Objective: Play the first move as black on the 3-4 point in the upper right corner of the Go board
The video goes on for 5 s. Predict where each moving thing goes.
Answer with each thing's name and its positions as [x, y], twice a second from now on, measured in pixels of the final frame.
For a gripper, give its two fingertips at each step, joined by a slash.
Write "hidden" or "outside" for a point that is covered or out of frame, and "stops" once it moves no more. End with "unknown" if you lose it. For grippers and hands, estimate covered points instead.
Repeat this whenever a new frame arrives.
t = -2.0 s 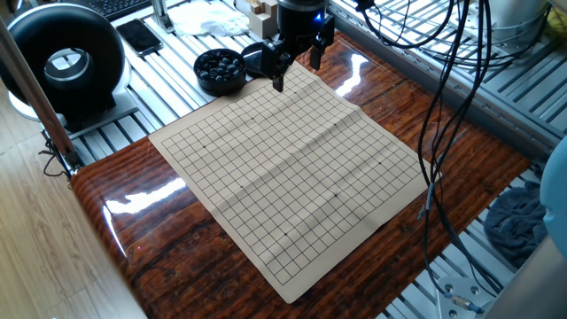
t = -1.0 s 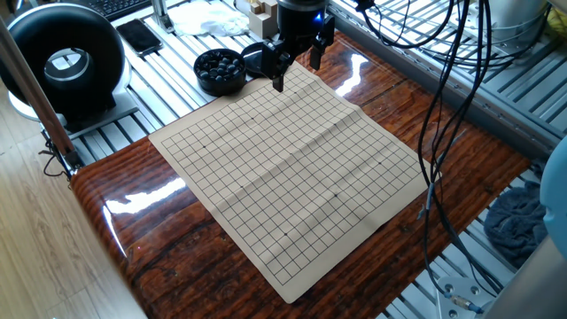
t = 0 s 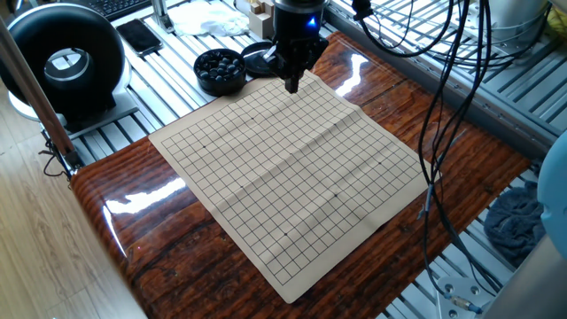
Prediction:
gripper: [291, 91]/[292, 91] [290, 87]/[291, 87] [291, 88]/[291, 87] [277, 82]/[278, 81] [276, 72]/[278, 71] [268, 61]/[274, 58] [257, 52]/[264, 48] [246, 51]/[252, 47] [244, 54]/[251, 50] [247, 46]/[254, 42] [235, 28]/[240, 24]

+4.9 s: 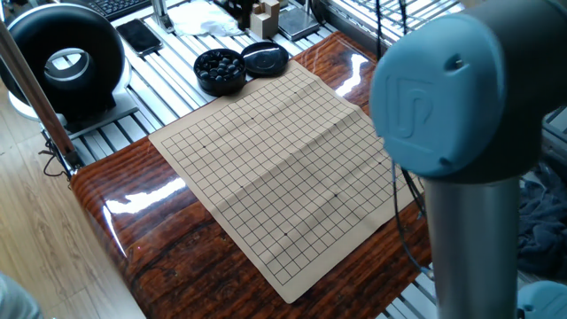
gripper: [241, 32]/[247, 28] [226, 27]/[232, 23] [222, 30]/[227, 27] [217, 33]/[223, 30] [219, 35]/[226, 32] [211, 35]/[223, 30] [211, 31]/[225, 25] [212, 20]/[224, 13] [209, 24]/[219, 16] [205, 32]/[215, 25] [212, 37]/[222, 29]

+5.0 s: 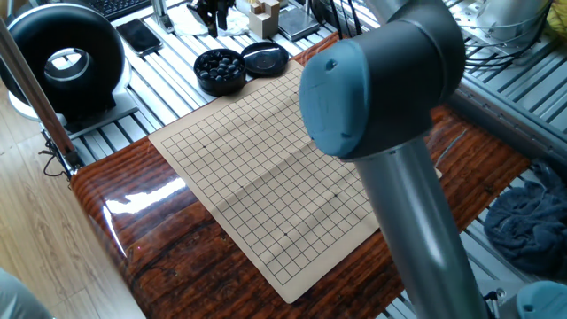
gripper: [212, 36]/[222, 29] [219, 38]/[229, 31] [221, 42]/[230, 34] [216, 50]/[225, 43] [212, 58]/[220, 51] [206, 59]/[214, 53] [198, 58]/[206, 52] [195, 63]/[203, 57] [200, 68]/[208, 62] stops

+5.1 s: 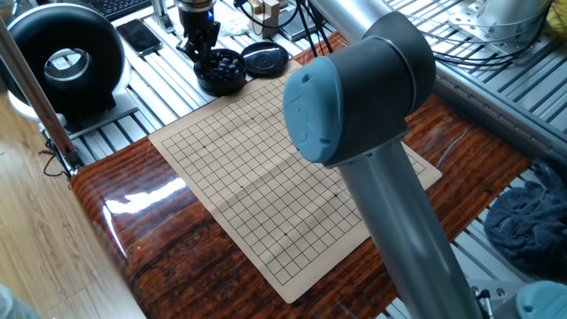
black Go stone: [206, 71] [206, 71] [206, 71] [206, 69] [204, 67] [202, 65] [200, 69] [198, 75] [197, 80] stops
gripper: [197, 71]/[204, 65] [198, 71]/[203, 67] [199, 70]/[202, 68] [199, 67]/[201, 65] [198, 62]/[201, 60] [198, 64]/[200, 62] [197, 67]/[199, 67] [196, 73]/[197, 73] [193, 79]/[193, 78] stops

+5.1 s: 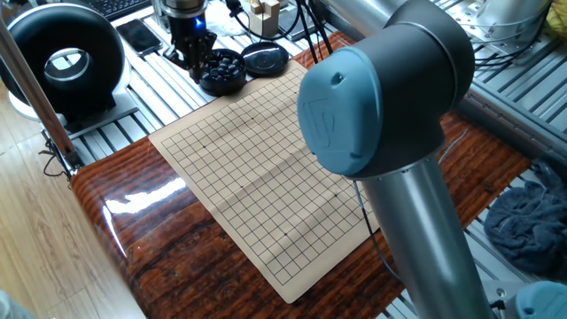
black Go stone: [198, 82] [199, 77] [202, 78] [203, 82] [206, 90] [209, 103] [206, 112] [204, 114] [208, 117] [224, 110] [229, 108]
gripper: [194, 78]/[194, 78] [195, 74]/[196, 74] [198, 76]/[198, 75] [201, 81]/[202, 81] [203, 89]/[204, 88] [210, 100]/[210, 100] [202, 109]/[203, 109] [200, 111]/[201, 110] [208, 114]/[209, 113] [223, 107]/[224, 107] [226, 105]/[226, 104]

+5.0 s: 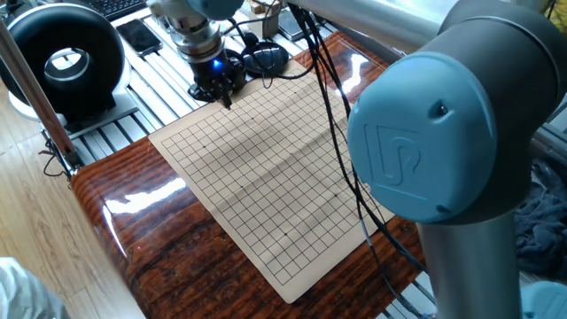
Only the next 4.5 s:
black Go stone: [229, 108] [225, 107] [226, 101] [226, 95] [227, 87] [226, 82] [220, 92] [213, 103] [207, 115] [204, 119]
gripper: [226, 105]/[227, 104] [222, 105]/[223, 104] [221, 101]/[221, 101] [230, 89]/[230, 88] [228, 80]/[228, 80] [224, 81]/[224, 80] [215, 92]/[215, 92] [209, 103]/[209, 103] [203, 114]/[203, 114] [200, 118]/[200, 118]

